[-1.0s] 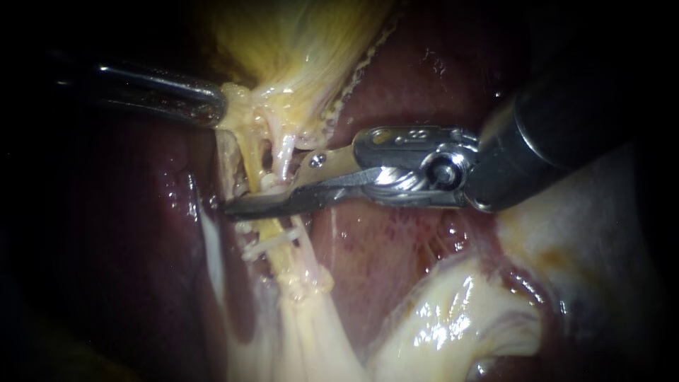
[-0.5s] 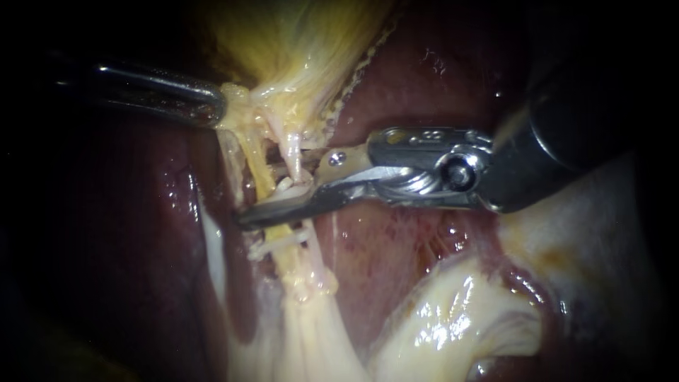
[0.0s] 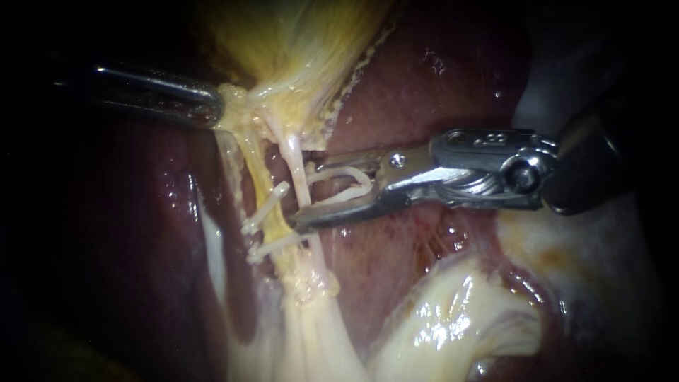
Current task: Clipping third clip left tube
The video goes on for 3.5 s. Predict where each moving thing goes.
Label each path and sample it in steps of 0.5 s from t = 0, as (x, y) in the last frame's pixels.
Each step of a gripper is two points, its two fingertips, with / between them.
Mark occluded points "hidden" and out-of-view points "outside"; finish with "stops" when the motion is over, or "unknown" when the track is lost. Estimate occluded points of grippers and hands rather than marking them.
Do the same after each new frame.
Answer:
white plastic surgical clip: (335, 188) (353, 178) (311, 168) (305, 171) (297, 174) (282, 174) (254, 175) (238, 171)
right gripper: (293, 223)/(306, 162) (304, 214)/(320, 154) (260, 203)/(286, 145) (258, 204)/(278, 148) (250, 206)/(268, 153) (234, 205)/(251, 156) (209, 205)/(219, 166) (194, 195)/(201, 161)

